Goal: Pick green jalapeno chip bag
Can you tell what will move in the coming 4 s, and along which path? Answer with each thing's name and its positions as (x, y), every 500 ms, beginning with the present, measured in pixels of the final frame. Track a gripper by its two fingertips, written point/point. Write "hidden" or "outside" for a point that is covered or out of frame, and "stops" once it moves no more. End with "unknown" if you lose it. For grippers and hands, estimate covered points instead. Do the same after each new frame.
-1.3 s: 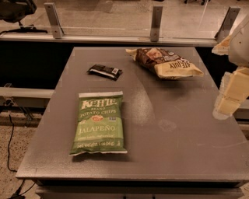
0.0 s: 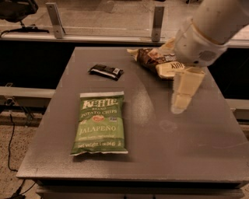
green jalapeno chip bag: (100, 123) (100, 123) (100, 123) (100, 123) (100, 123) (98, 121) (98, 118) (99, 107) (99, 88)
robot gripper: (160, 50)/(176, 112) (121, 65)/(152, 120) (96, 81)/(137, 129) (83, 94)/(131, 133) (75, 103)/(128, 136) (83, 115)/(113, 131) (89, 117)/(105, 126) (93, 105)/(107, 113) (95, 85)/(108, 94)

